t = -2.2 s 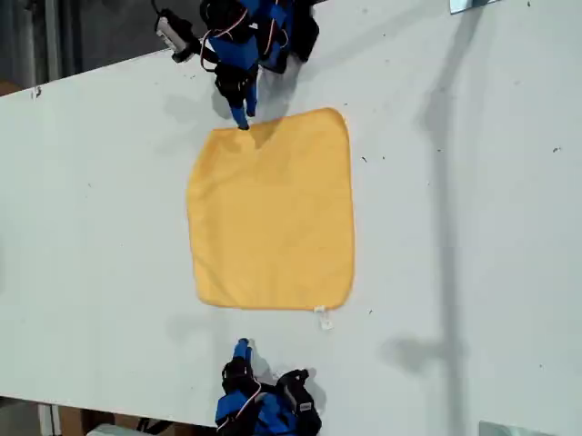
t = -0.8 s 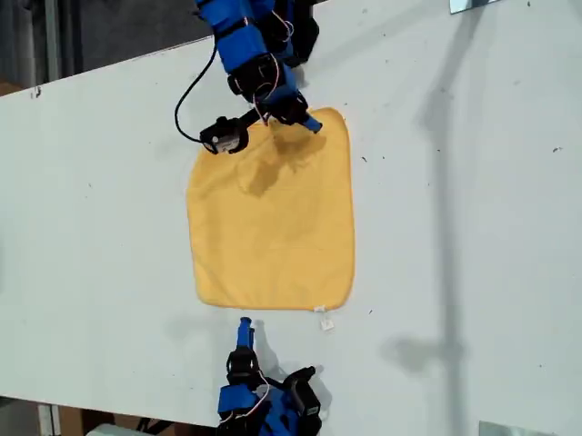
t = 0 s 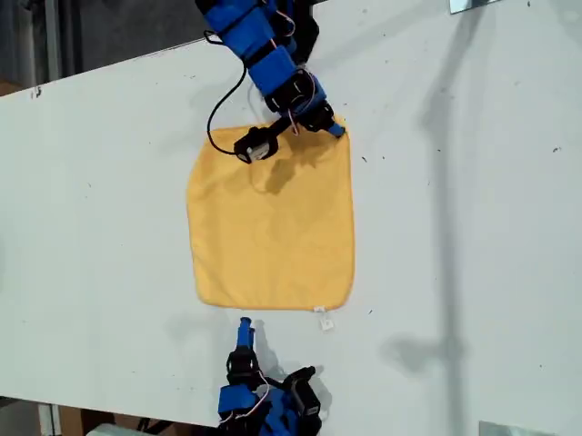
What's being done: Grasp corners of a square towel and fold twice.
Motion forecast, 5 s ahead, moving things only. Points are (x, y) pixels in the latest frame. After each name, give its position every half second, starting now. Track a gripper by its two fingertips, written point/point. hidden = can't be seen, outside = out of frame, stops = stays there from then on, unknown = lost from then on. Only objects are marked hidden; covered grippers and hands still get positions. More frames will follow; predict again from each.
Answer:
yellow towel: (273, 213) (271, 213) (271, 213) (271, 213) (272, 213) (278, 216) (239, 219) (207, 224) (190, 227) (197, 225) (206, 223)
right gripper: (342, 134)/(323, 117) (329, 131)/(324, 126) (328, 131)/(324, 126) (329, 131)/(325, 126) (330, 131)/(325, 126) (320, 133)/(318, 128) (236, 136)/(235, 131) (186, 145)/(184, 141) (162, 152)/(160, 147) (179, 149)/(177, 145) (197, 149)/(194, 144)
left gripper: (246, 319)/(252, 330) (251, 330)/(258, 340) (302, 304)/(303, 326) (320, 296)/(321, 313) (332, 291)/(335, 300) (324, 297)/(326, 302) (229, 302)/(232, 307) (180, 309)/(182, 314) (155, 313)/(157, 318) (173, 309)/(175, 315) (195, 304)/(197, 311)

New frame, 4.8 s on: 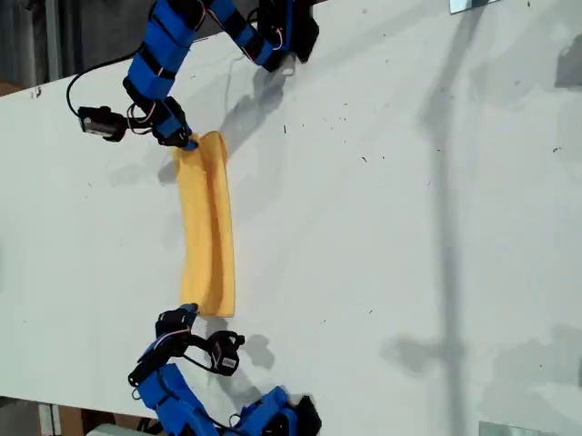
yellow towel: (206, 223) (206, 223) (206, 223) (206, 224) (206, 221) (205, 209) (204, 201) (204, 219) (201, 234) (207, 243) (210, 246)
right gripper: (195, 146)/(193, 143) (197, 156)/(194, 144) (194, 167)/(193, 138) (195, 170)/(196, 134) (203, 165)/(202, 140) (197, 148)/(195, 142) (188, 142)/(186, 136) (184, 187)/(181, 181) (182, 239)/(180, 233) (198, 272)/(188, 257) (173, 262)/(161, 241)
left gripper: (195, 305)/(195, 311) (194, 302)/(197, 313) (190, 303)/(194, 320) (187, 309)/(192, 325) (190, 316)/(196, 331) (207, 331)/(215, 344) (234, 333)/(242, 343) (241, 331)/(249, 341) stops

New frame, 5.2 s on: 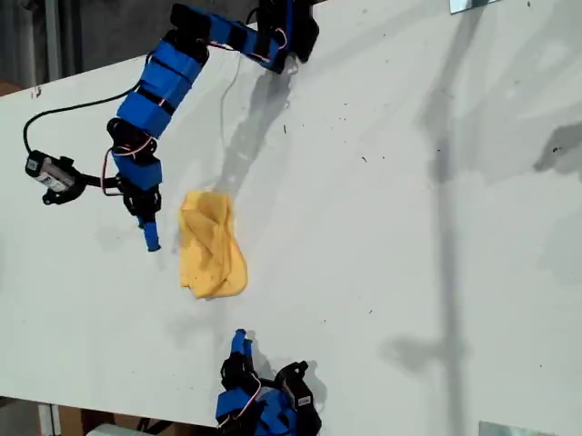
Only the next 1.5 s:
right gripper: (155, 250)/(143, 227) (208, 177)/(204, 170) (232, 134)/(231, 129) (244, 121)/(243, 117)

